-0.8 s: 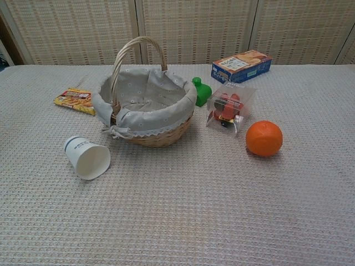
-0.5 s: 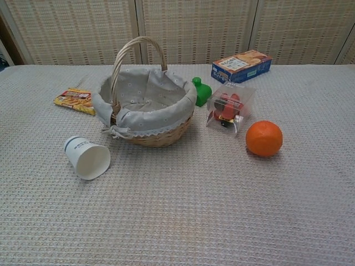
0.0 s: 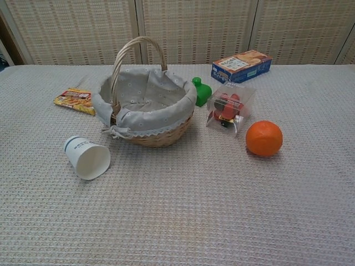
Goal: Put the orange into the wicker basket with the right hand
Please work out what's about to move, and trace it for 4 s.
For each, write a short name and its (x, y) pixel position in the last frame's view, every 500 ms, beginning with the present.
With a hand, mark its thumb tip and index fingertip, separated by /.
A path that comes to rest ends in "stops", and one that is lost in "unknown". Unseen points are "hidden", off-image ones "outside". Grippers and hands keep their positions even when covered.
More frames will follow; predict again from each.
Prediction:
orange: (264, 139) (264, 139) (263, 139) (264, 130) (246, 94) (201, 70) (171, 86) (150, 108) (150, 113)
right robot hand: outside (302, 158)/(285, 100) (270, 159)/(260, 112) (251, 147)/(245, 109) (231, 108)/(228, 75) (183, 84)/(186, 55) (155, 99)/(160, 66) (156, 96)/(159, 48) (251, 98)/(241, 37)

